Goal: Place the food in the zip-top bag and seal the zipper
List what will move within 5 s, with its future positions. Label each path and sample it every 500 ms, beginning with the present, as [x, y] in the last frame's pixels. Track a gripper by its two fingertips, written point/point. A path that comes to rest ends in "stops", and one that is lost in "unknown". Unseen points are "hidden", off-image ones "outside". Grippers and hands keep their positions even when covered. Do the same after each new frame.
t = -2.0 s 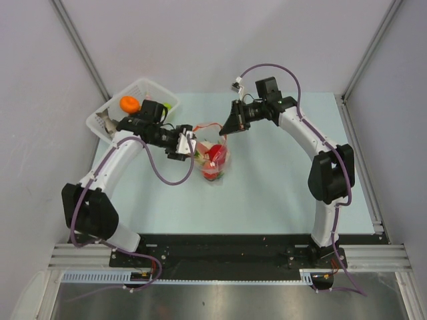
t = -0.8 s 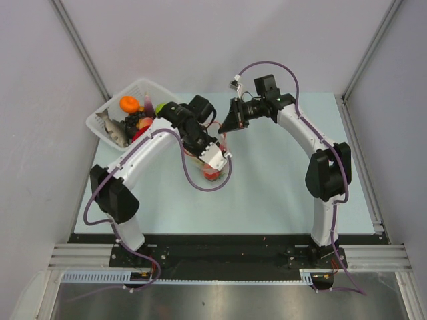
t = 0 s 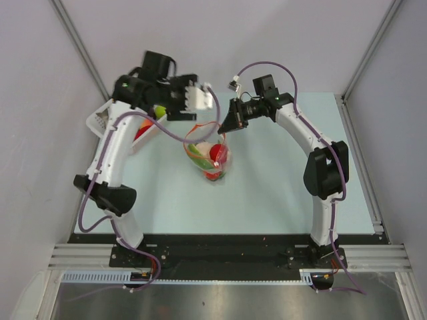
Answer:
red chili pepper: [140, 134] [140, 134] [139, 135] hidden hidden hidden hidden [157, 98] [199, 109] [220, 137] [210, 146]
robot's left gripper: [189, 91]/[188, 114] [122, 114]/[137, 116] [133, 132]/[145, 132] [140, 131]/[141, 131] [131, 113]/[139, 115] [139, 138]/[145, 140] [141, 141]/[143, 142] [134, 115]/[137, 116] [201, 102]/[201, 105] [222, 134]/[221, 138] [215, 130]/[208, 149]

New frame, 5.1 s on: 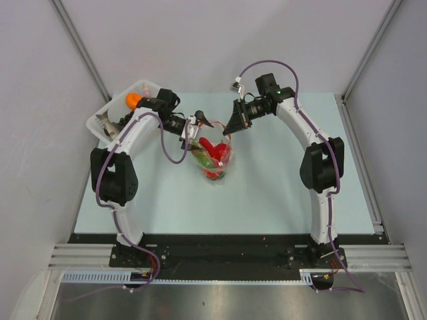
red chili pepper: [208, 147] [207, 151] [207, 153] [209, 156] hidden hidden hidden hidden hidden [214, 153] [216, 155]
watermelon slice: [203, 157] [203, 161] [203, 161] [203, 163] [205, 166] [210, 165] [214, 162] stops
robot's left gripper: [213, 129]/[206, 150] [211, 144]/[204, 156] [209, 150]/[202, 162] [204, 157]/[197, 172] [212, 168]/[212, 168] [220, 161]/[220, 161] [224, 153]/[224, 153] [226, 151]/[226, 151] [223, 143]/[224, 150] [238, 138]/[237, 149] [239, 150]/[238, 151]
robot's right gripper: [224, 134]/[224, 134] [219, 135]/[219, 135] [216, 135]/[216, 135] [216, 136]/[216, 136] [214, 138]/[214, 138] [228, 139]/[234, 133] [243, 160]/[248, 149] [234, 154]/[235, 151] stops

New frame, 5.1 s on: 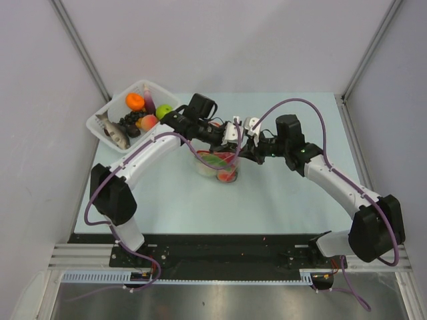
clear zip-top bag with orange zipper: [217, 157] [217, 158] [218, 158] [218, 158] [220, 159] [227, 159] [234, 158] [236, 155] [233, 137] [236, 144] [235, 168]
red chili pepper: [217, 155] [213, 153] [212, 154] [213, 153] [217, 152] [219, 152] [224, 151] [227, 149] [225, 133] [229, 145] [229, 170]
watermelon slice: [216, 161] [217, 162] [218, 162] [218, 162] [219, 162] [224, 162] [230, 162] [233, 160] [231, 143] [236, 152] [236, 177]
robot's left gripper: [238, 150]/[238, 151] [231, 144]/[229, 153] [241, 141]/[240, 153] [241, 148]/[241, 148] [230, 144]/[230, 145] [212, 137]/[212, 138] [203, 136]/[202, 136] [194, 133]/[194, 133] [199, 96]/[200, 96] [203, 171]/[203, 171] [204, 171]/[208, 192]
robot's right gripper: [237, 154]/[237, 154] [241, 153]/[241, 153] [240, 153]/[240, 153] [240, 153]/[240, 153] [244, 151]/[244, 151] [256, 146]/[256, 146] [264, 147]/[264, 147] [267, 147]/[267, 147] [265, 124]/[265, 124] [261, 155]/[261, 155] [268, 186]/[274, 166]

